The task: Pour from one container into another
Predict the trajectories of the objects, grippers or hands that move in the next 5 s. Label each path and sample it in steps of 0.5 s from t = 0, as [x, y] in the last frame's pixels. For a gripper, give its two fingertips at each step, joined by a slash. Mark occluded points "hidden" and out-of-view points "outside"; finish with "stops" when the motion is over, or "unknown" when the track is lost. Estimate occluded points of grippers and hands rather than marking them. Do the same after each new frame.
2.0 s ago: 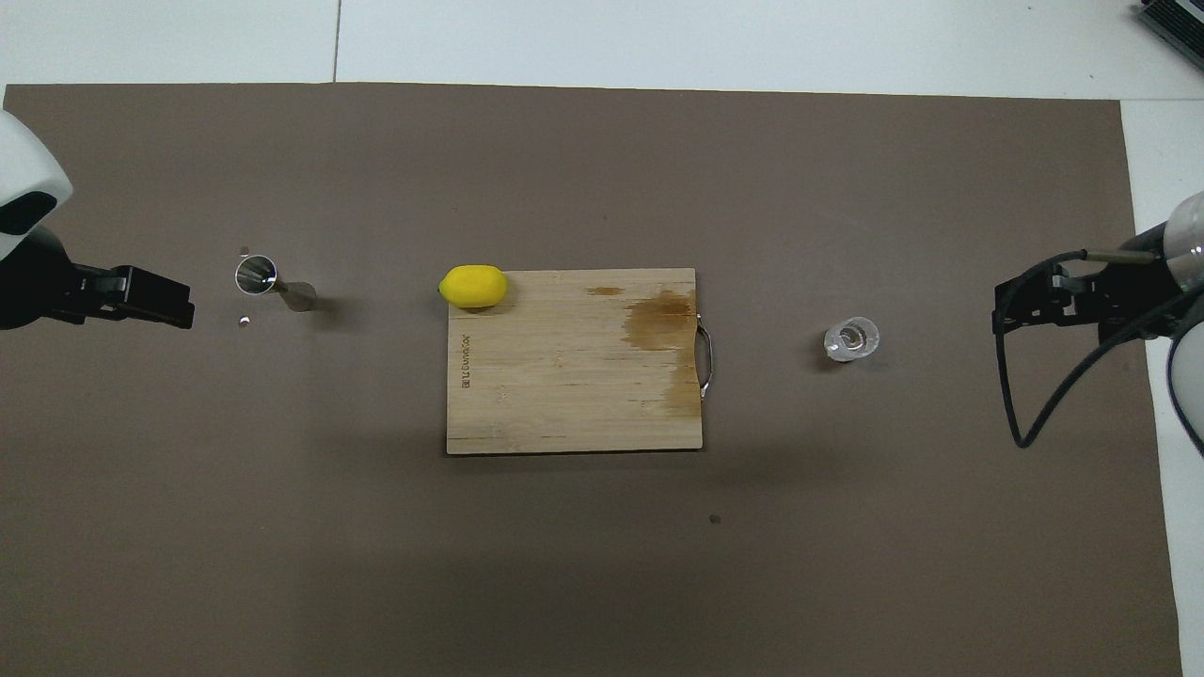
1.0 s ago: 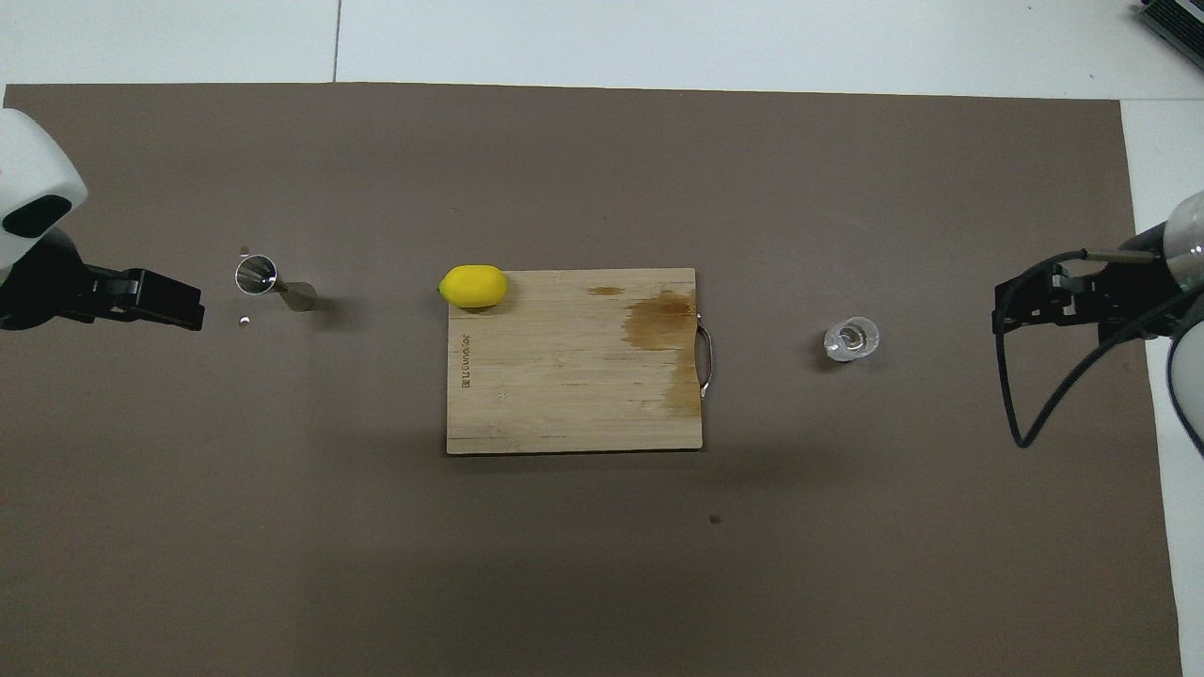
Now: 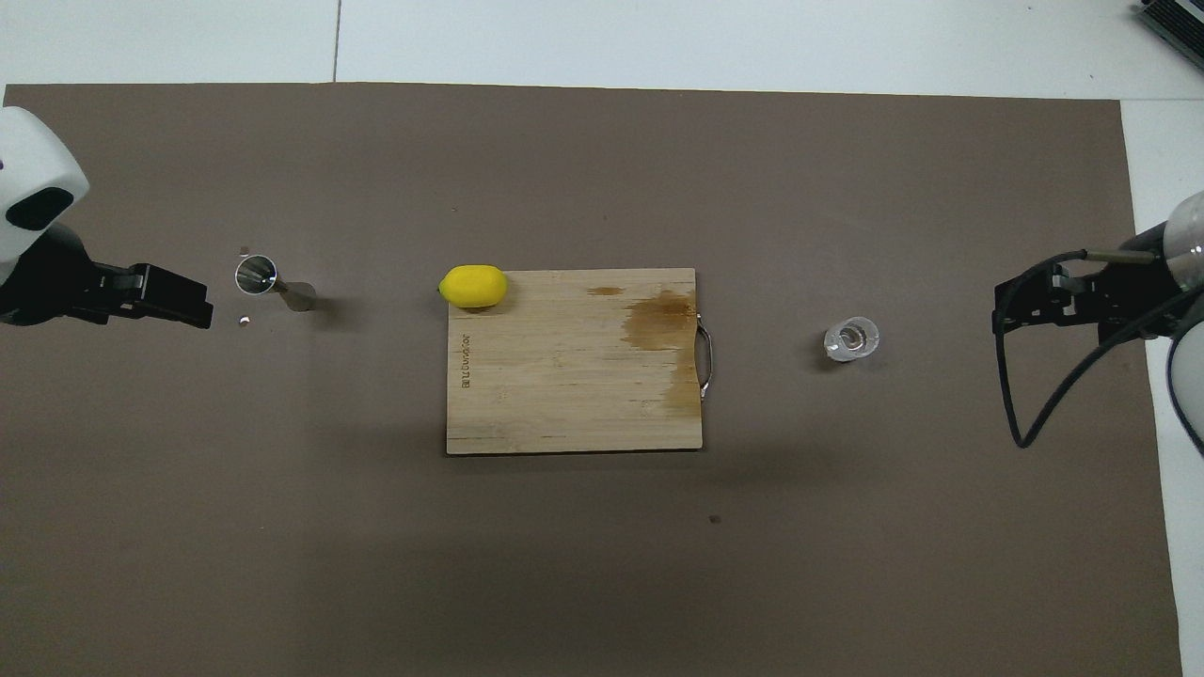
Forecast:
metal jigger: [273, 282] [273, 282] [273, 282] [273, 282] [273, 282] [273, 282] [273, 282] [273, 282] [276, 282] [315, 253] [453, 238]
robot's left gripper: [200, 314]/[102, 311] [245, 294]/[168, 322] [285, 250]/[232, 308] [266, 202]/[246, 280] [208, 208]/[226, 284] [229, 249]/[253, 314] [239, 242]/[266, 304] [243, 244]/[268, 299] [255, 254]/[270, 286] [282, 222]/[296, 257] [446, 201]/[459, 240]

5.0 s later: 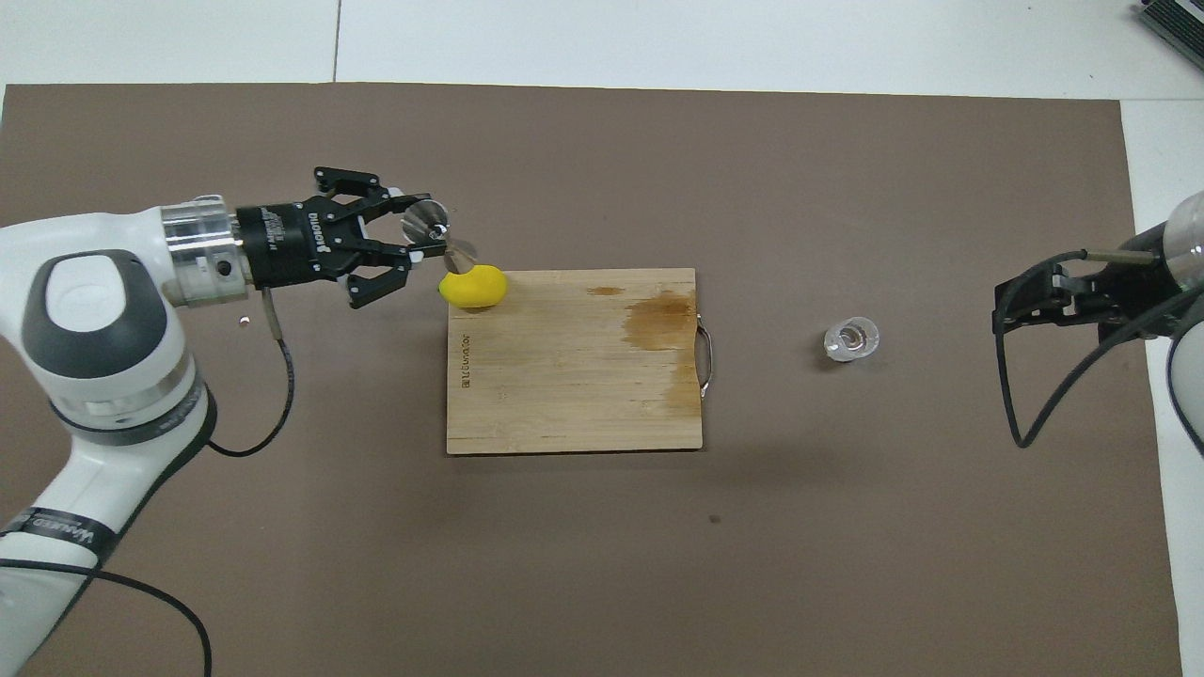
metal jigger: [438, 235] [594, 270] [651, 302] [657, 310] [659, 317] [654, 320] stops
robot's left gripper: [427, 200]/[440, 239] [594, 236]/[613, 274] [648, 277]/[666, 312] [658, 287]/[676, 321] [655, 288]/[673, 322] [620, 257]/[655, 320] [583, 200]/[611, 279] [460, 137]/[470, 225] [365, 176]/[337, 258] [339, 268]/[262, 309] [286, 329]/[189, 338]
robot's right gripper: [1101, 334]/[1001, 323] [1101, 334]/[1001, 323] [1101, 334]/[1001, 323] [1101, 334]/[1001, 323] [1101, 334]/[1001, 323] [1101, 334]/[1001, 323] [1101, 335]/[1001, 323] [1101, 335]/[1001, 324] [1097, 337]/[997, 317] [1061, 329]/[975, 285] [986, 327]/[933, 265]

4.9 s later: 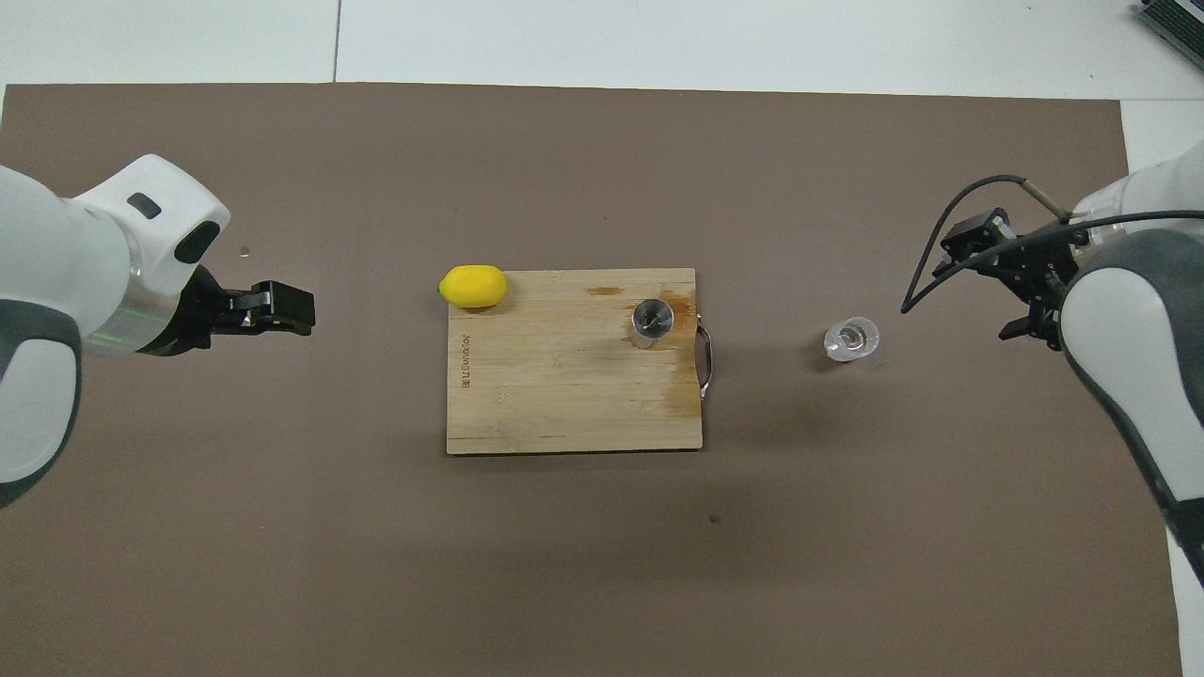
small clear glass: [850, 340] [850, 340] [850, 340] [850, 340] [850, 340] [850, 340] [850, 340] [842, 336] [808, 315] [759, 285] [723, 282]
robot's left gripper: [300, 322]/[207, 335] [225, 336]/[125, 337] [147, 335]/[39, 333] [156, 332]/[48, 328] [166, 333]/[60, 328] [166, 338]/[60, 334] [166, 325]/[61, 322] stops
robot's right gripper: [1001, 328]/[940, 271] [942, 326]/[917, 259] [917, 337]/[903, 270] [898, 343]/[890, 279] [880, 348]/[872, 286] [863, 358]/[854, 296] [847, 365]/[838, 312] [836, 355]/[831, 321] [805, 341]/[801, 306] [743, 305]/[743, 267] [712, 302]/[711, 263]

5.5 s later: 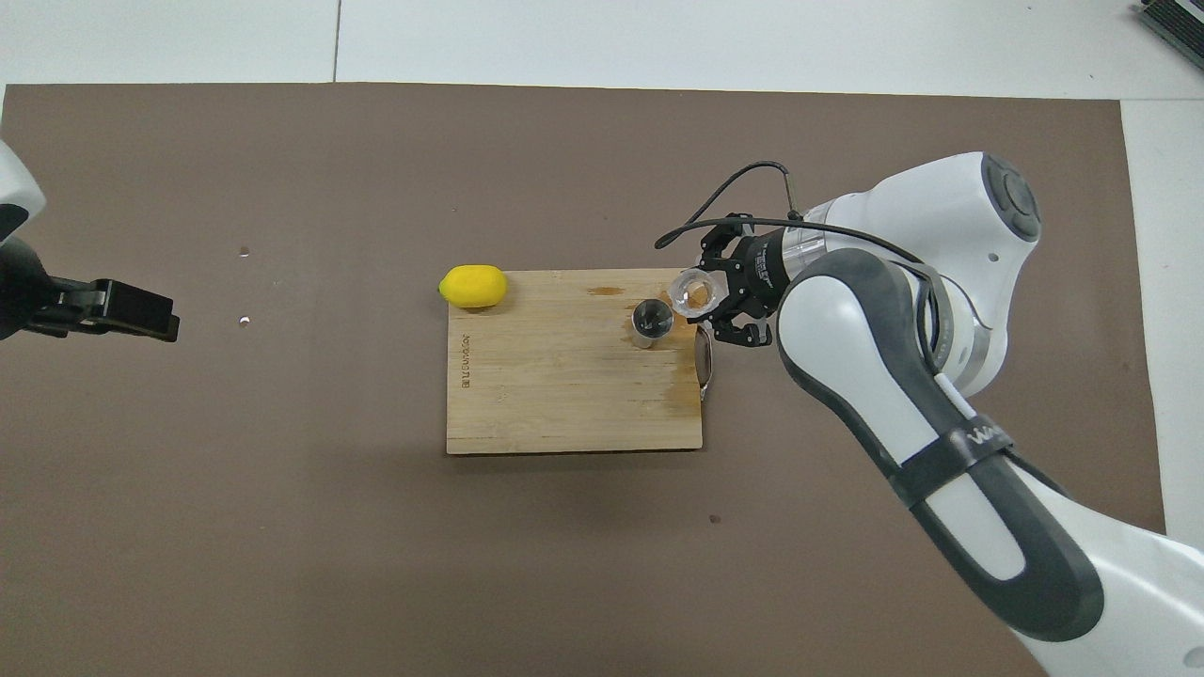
small clear glass: [694, 293] [690, 301] [689, 306] [683, 312] [677, 314] [674, 312] [673, 311] [684, 306] [713, 292] [774, 283] [829, 306]
robot's right gripper: [694, 316]/[688, 277] [695, 320]/[684, 282] [698, 322]/[681, 286] [703, 320]/[682, 287] [700, 319]/[677, 287] [701, 315]/[676, 284] [700, 314]/[675, 285] [707, 303]/[682, 271] [711, 301]/[693, 265] [774, 304]/[764, 266] [829, 328]/[823, 292]

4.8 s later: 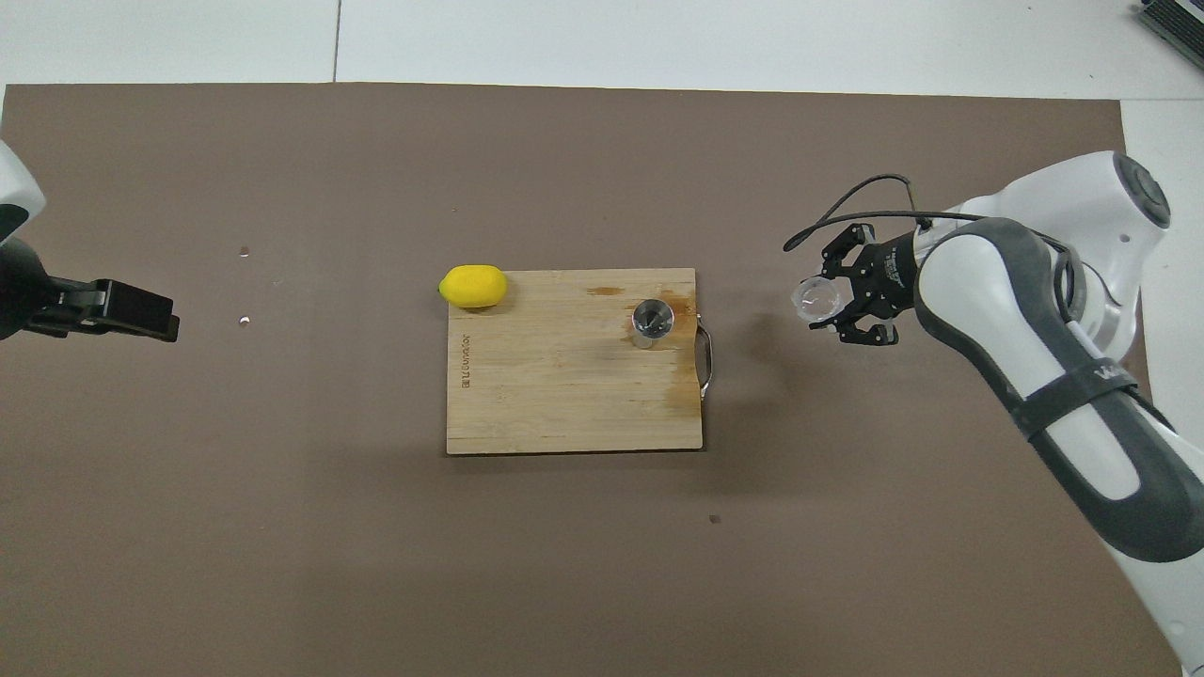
small clear glass: [818, 299] [847, 317] [848, 330] [847, 340] stops
robot's right gripper: [812, 322]/[804, 286] [837, 338]/[831, 303] [841, 349]/[834, 315] [837, 359]/[830, 325] [845, 370]/[835, 314] [876, 360]/[863, 295] [905, 365]/[863, 308] [929, 348]/[864, 312] [1027, 326]/[947, 292] [1131, 325]/[1033, 293] [1146, 339]/[1042, 318]

